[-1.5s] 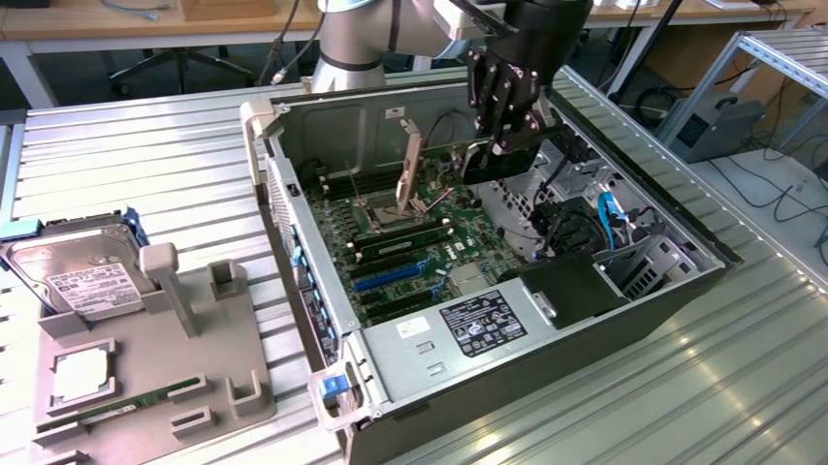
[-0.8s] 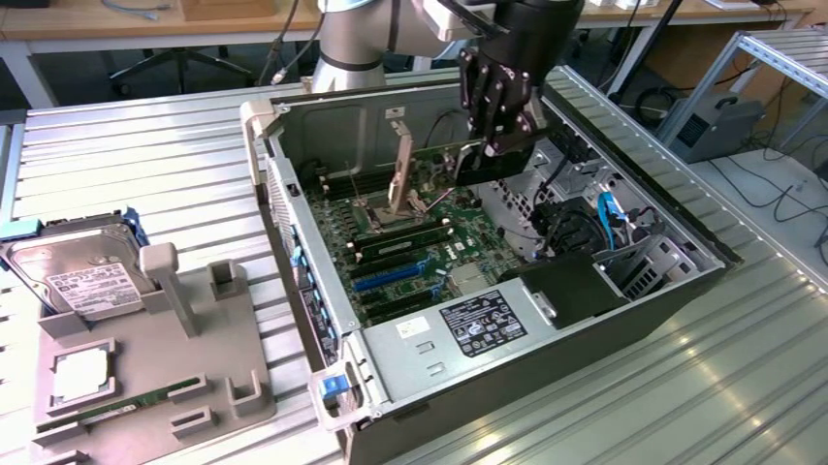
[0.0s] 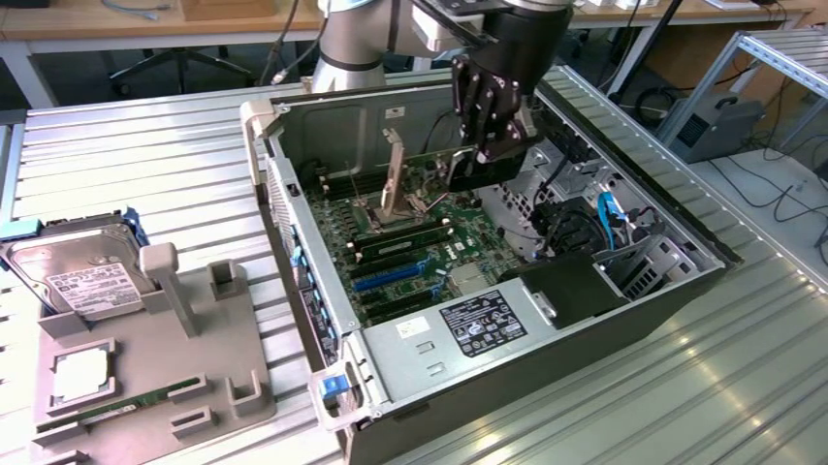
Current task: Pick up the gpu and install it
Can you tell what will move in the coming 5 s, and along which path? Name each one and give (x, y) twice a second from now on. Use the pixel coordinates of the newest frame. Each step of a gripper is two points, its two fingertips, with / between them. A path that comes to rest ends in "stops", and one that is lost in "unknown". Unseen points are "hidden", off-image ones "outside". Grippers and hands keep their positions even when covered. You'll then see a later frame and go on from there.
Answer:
graphics card with metal bracket: (455, 172) (452, 175) (450, 179) (445, 185) (442, 190) (439, 193) (436, 196) (433, 200) (430, 204) (427, 208) (424, 214)
gripper: (467, 158)/(475, 170) (463, 165)/(470, 176) (462, 167)/(469, 178) (458, 173)/(465, 185) (455, 179)/(461, 190) (453, 180)/(460, 191) (450, 184)/(457, 195) (448, 185)/(454, 197) (447, 187)/(453, 198) (442, 195)/(448, 206) (438, 201)/(444, 212)

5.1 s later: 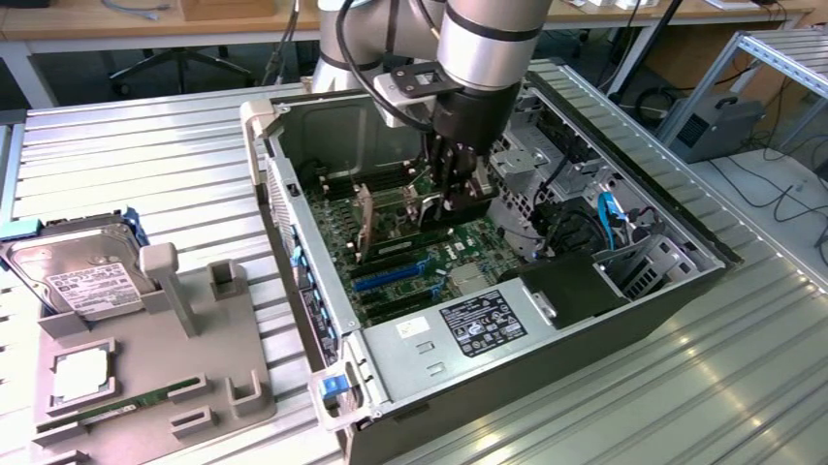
graphics card with metal bracket: (423, 216) (421, 219) (419, 223) (415, 230) stops
gripper: (437, 202)/(443, 213) (437, 206)/(443, 217) (434, 211)/(440, 222) (428, 216)/(434, 228) stops

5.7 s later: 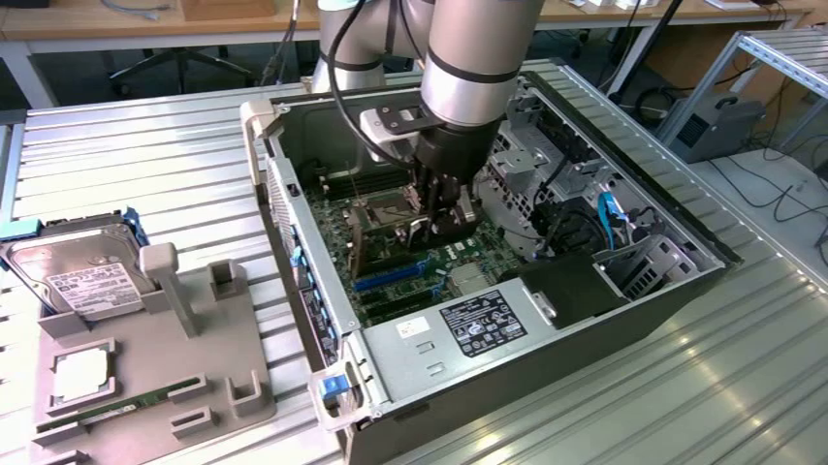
graphics card with metal bracket: (413, 236) (409, 238) (406, 240) (402, 242) (399, 243) (396, 244) (394, 245) (391, 246) stops
gripper: (426, 223)/(431, 234) (422, 225)/(428, 236) (418, 227)/(424, 239) (416, 230)/(422, 241) (413, 231)/(419, 243) (408, 234)/(413, 246) (405, 234)/(411, 246) stops

